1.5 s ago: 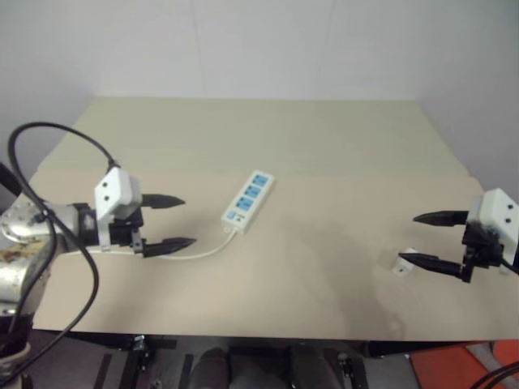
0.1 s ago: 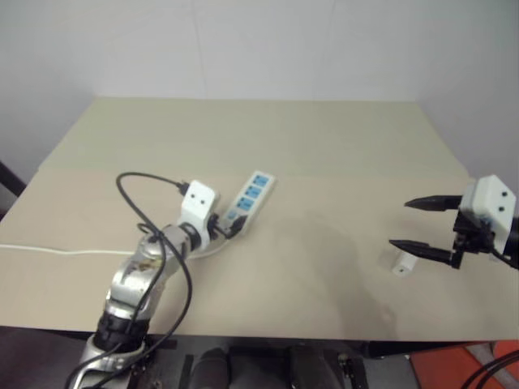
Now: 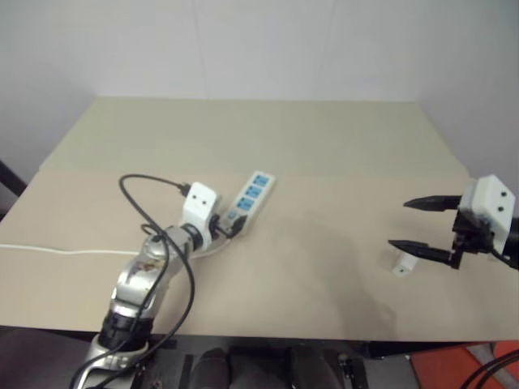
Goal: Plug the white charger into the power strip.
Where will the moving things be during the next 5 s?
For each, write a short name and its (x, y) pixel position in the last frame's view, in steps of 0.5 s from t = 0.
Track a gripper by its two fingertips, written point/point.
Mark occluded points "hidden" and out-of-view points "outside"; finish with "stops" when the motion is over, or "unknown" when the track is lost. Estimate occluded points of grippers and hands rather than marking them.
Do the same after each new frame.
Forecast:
white power strip with blue sockets: (249, 203) (249, 203) (249, 203) (251, 203) (259, 225) (267, 250) (272, 251) (272, 251) (270, 251) stops
left gripper: (217, 203)/(247, 215) (224, 205)/(253, 216) (231, 207)/(259, 218) (234, 207)/(258, 216) (235, 216)/(249, 242) (245, 234)/(247, 266) (250, 235)/(252, 267) (250, 235)/(252, 267) (248, 236)/(251, 268) stops
right gripper: (403, 204)/(388, 241) (400, 202)/(385, 239) (397, 200)/(382, 238) (393, 200)/(379, 239) (396, 197)/(380, 236) (405, 195)/(387, 231) (438, 209)/(431, 250) (401, 234)/(425, 267) (391, 252)/(423, 276) (383, 259)/(415, 283) (387, 262)/(414, 279)

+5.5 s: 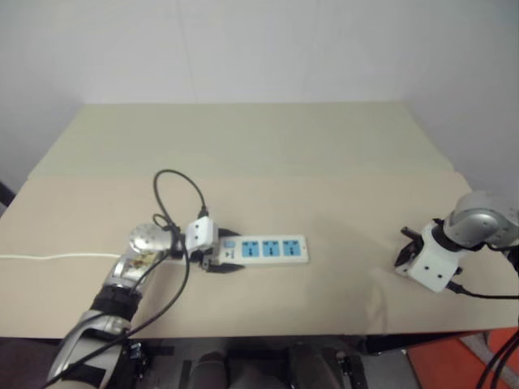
white power strip with blue sockets: (264, 250) (265, 249) (270, 239) (271, 237) (274, 246) (274, 246) (274, 246) (274, 246) (273, 246) (274, 247) (275, 252)
white charger: (407, 263) (368, 233) (298, 185) (269, 215) (265, 219) (255, 219) (260, 225) (257, 225) (255, 228) (257, 230) (265, 237)
left gripper: (242, 235)/(245, 267) (244, 233)/(247, 265) (249, 224)/(252, 256) (250, 223)/(253, 254) (251, 231)/(255, 262) (251, 231)/(255, 262) (251, 231)/(255, 262) (251, 231)/(254, 262) (250, 231)/(253, 262) (250, 232)/(254, 263) (253, 235)/(255, 267)
right gripper: (394, 266)/(411, 275) (355, 227)/(360, 245) (286, 173)/(284, 185) (258, 204)/(255, 216) (255, 209)/(252, 220) (244, 208)/(242, 220) (251, 215)/(248, 227) (247, 215)/(245, 227) (246, 217)/(243, 229) (248, 218)/(245, 231) (257, 225)/(253, 240)

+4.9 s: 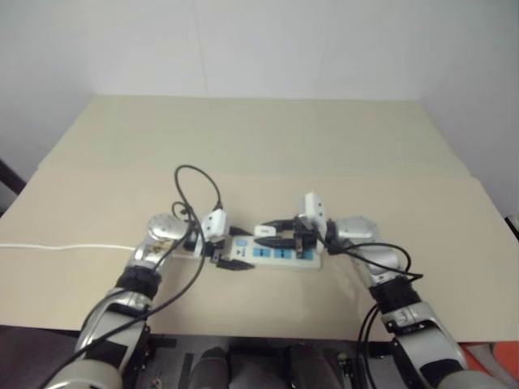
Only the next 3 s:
left gripper: (253, 235)/(255, 267) (251, 235)/(254, 267) (250, 235)/(253, 267) (248, 234)/(250, 266) (241, 230)/(242, 264) (234, 225)/(233, 262) (217, 221)/(215, 259)
right gripper: (257, 225)/(254, 240) (255, 226)/(252, 241) (253, 227)/(249, 242) (257, 225)/(253, 242) (282, 218)/(276, 240) (307, 211)/(300, 238) (332, 207)/(323, 237)

